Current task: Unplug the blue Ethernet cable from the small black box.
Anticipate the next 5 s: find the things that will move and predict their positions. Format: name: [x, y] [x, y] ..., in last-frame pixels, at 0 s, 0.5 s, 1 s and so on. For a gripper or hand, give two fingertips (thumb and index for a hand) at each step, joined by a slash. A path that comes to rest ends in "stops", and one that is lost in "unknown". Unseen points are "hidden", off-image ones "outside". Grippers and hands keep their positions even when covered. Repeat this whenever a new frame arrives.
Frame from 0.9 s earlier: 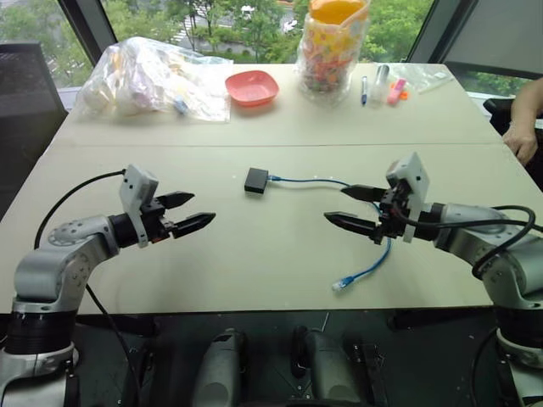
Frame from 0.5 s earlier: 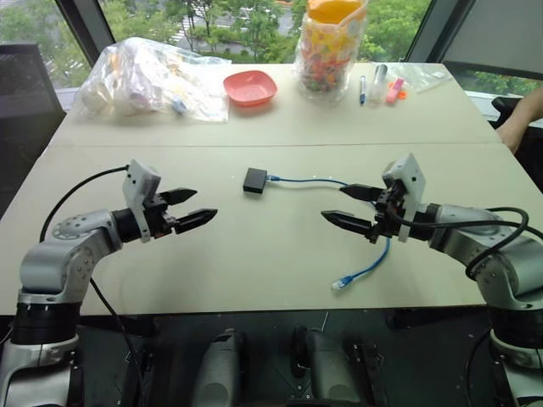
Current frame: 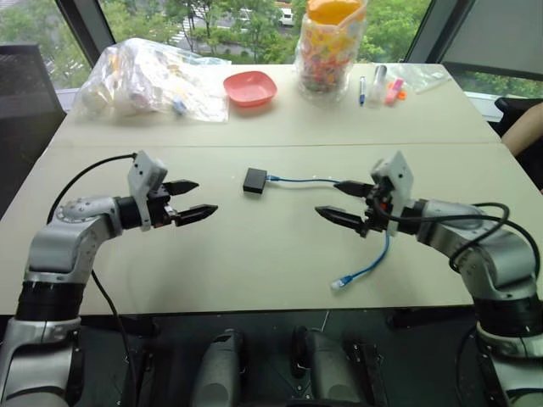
small black box: [255, 181] [249, 181] [254, 168] [266, 137] [263, 123] [266, 116] [268, 117] [271, 122] [274, 126] [254, 114] [256, 128]
blue Ethernet cable: [356, 215] [352, 214] [354, 208] [360, 191] [360, 182] [355, 175] [355, 170] [357, 166] [359, 167] [377, 170] [395, 179]
left gripper: [218, 207]/[199, 185] [213, 216]/[193, 192] [207, 197]/[186, 176] [231, 143]/[218, 132] [262, 132]/[251, 125] [266, 130]/[260, 125] [269, 131]/[263, 128] [275, 137]/[269, 136] [276, 141]/[270, 140] [255, 130]/[250, 128] [255, 143]/[250, 140]
right gripper: [315, 208]/[333, 185] [277, 194]/[288, 178] [271, 171]/[275, 163] [288, 135]/[290, 129] [289, 120]/[292, 113] [292, 135]/[301, 108] [294, 127]/[300, 115] [294, 113]/[296, 121] [291, 114]/[295, 120] [321, 109]/[325, 112] [349, 128]/[354, 127]
human hand on the left: outside outside [502, 144]/[507, 155] [509, 135]/[509, 145] [513, 131]/[512, 142] [509, 137]/[509, 146] outside outside outside outside outside
human hand on the right: outside [530, 185]/[534, 192] [533, 183]/[538, 190] [535, 162]/[540, 176] outside [536, 164]/[540, 178] [534, 171]/[538, 185] [530, 176]/[536, 192] [531, 175]/[530, 184] [532, 172]/[525, 178] [528, 168]/[521, 172]

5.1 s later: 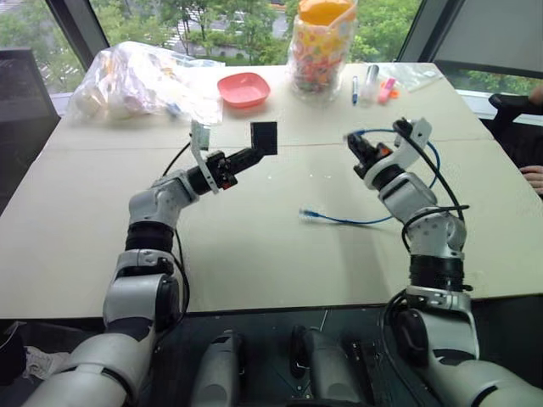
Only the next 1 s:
small black box: [264, 138] [283, 161] [284, 170]
blue Ethernet cable: [395, 181] [381, 206] [381, 208]
left gripper: [262, 153]/[257, 149] [283, 173]/[277, 168] [290, 179]/[275, 169]
right gripper: [348, 137]/[353, 134] [327, 170]/[353, 174] [320, 181]/[345, 181]

